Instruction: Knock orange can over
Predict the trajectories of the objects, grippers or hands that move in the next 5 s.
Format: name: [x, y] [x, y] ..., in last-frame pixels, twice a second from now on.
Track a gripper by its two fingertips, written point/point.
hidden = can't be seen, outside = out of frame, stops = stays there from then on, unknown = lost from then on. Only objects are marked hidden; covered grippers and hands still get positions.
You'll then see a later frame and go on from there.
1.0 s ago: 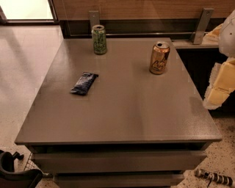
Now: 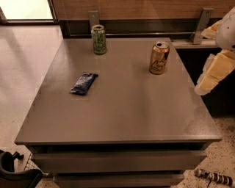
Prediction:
orange can: [159, 58] [159, 58] [159, 58] [159, 58] [159, 58] [159, 58] [159, 58] [158, 58] [158, 58] [157, 56] [157, 49]
robot gripper: [199, 92]/[203, 34] [177, 77]/[189, 32] [168, 74]/[186, 37] [166, 74]/[189, 41] [163, 72]/[187, 45] [159, 69]/[180, 47] [156, 64]/[171, 48] [153, 60]/[163, 50] [152, 59]/[159, 50] [150, 57]/[158, 48] [150, 51]/[158, 41]

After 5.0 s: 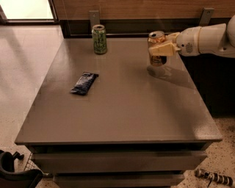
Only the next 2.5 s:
orange can: [157, 49] [161, 48] [164, 52] [163, 58] [160, 65] [158, 69]
robot gripper: [150, 51]/[158, 41] [153, 51]/[160, 41] [156, 56]/[161, 46] [155, 63]/[160, 53] [153, 71]/[157, 60] [151, 75]/[155, 63]

